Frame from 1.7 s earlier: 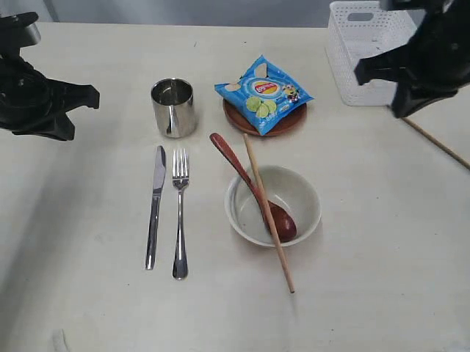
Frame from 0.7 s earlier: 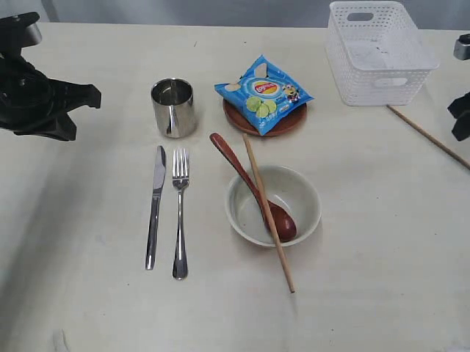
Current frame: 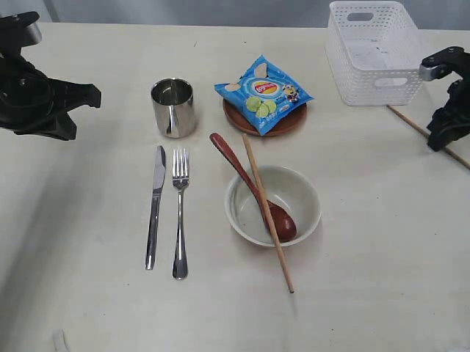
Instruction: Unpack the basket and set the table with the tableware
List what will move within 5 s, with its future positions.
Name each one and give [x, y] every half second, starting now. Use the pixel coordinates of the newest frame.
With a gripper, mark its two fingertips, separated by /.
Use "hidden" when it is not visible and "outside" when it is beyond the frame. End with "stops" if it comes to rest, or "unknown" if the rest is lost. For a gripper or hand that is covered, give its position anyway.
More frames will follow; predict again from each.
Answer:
wooden chopstick: [446, 150] [448, 150] [450, 150] [418, 144] [339, 158] [299, 181] [291, 199] [283, 203] [277, 206] [279, 205] [281, 208]
robot's right gripper: [431, 149]/[450, 139] [434, 148]/[447, 141] [436, 151]/[439, 150] [429, 131]/[431, 130] [310, 149]/[314, 148] [294, 172]/[298, 172] [282, 175]/[286, 176] [282, 179]/[285, 180] [268, 188]/[272, 188] [271, 186]/[275, 186] [272, 190]/[276, 190]

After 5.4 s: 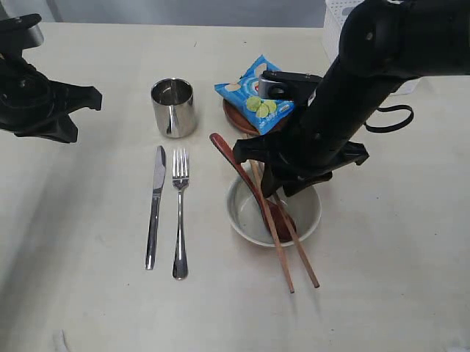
wooden chopstick: [281, 212] [273, 212] stops
white plastic basket: [377, 47] [377, 47] [377, 47] [377, 47] [377, 47] [377, 47] [380, 51] [383, 57] [376, 63] [375, 65] [375, 70]
robot's right gripper: [263, 191]/[286, 190] [253, 201]/[276, 200] [264, 200]/[288, 196] [297, 142]/[322, 137] [391, 11]/[391, 11] [401, 46]/[401, 46] [387, 72]/[387, 72] [360, 77]/[360, 77] [347, 80]/[347, 80] [350, 87]/[350, 87] [360, 58]/[360, 58]

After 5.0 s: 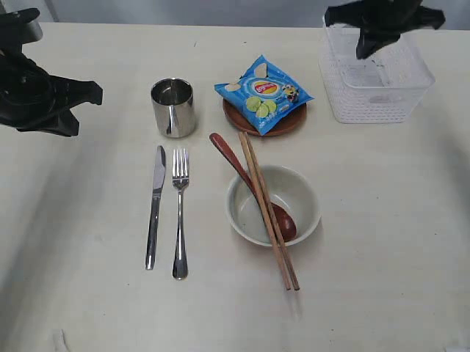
robot's left gripper: [75, 131]/[75, 131] [75, 130]/[75, 130] [70, 143]/[70, 143] [4, 44]/[4, 44] outside outside outside outside outside outside outside
robot's right gripper: [360, 58]/[360, 58] outside [429, 23]/[429, 23] outside outside outside outside outside stops

